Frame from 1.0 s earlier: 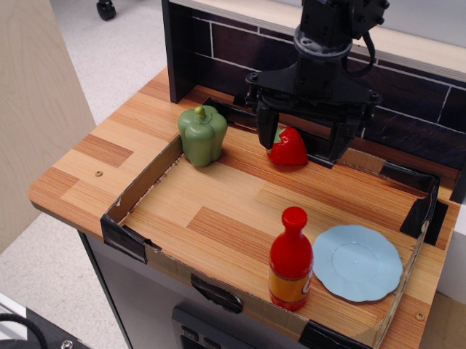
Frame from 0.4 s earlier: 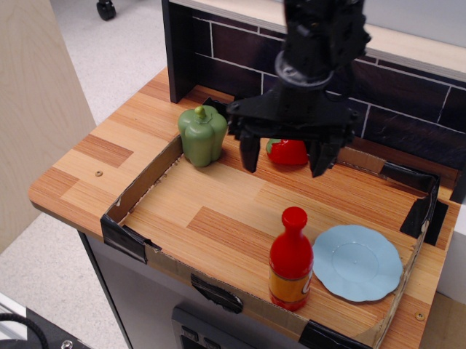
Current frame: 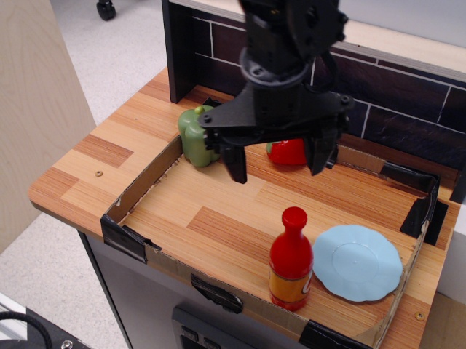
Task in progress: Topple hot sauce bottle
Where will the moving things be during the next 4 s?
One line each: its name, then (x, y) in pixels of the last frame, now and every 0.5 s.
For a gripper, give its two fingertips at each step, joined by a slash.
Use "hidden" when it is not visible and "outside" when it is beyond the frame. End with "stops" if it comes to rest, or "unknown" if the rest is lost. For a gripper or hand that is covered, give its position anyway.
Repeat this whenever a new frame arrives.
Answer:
red hot sauce bottle: (291, 262) (291, 262) (291, 262) (291, 262) (270, 251) (273, 249) (260, 250) (244, 252) (243, 255)
black robot gripper: (240, 182)/(315, 174) (251, 206)/(330, 193) (269, 241)/(338, 225) (280, 244)/(322, 237) (256, 226)/(289, 218) (244, 216)/(273, 205) (220, 216)/(248, 206) (192, 220)/(224, 210) (176, 229)/(229, 214)

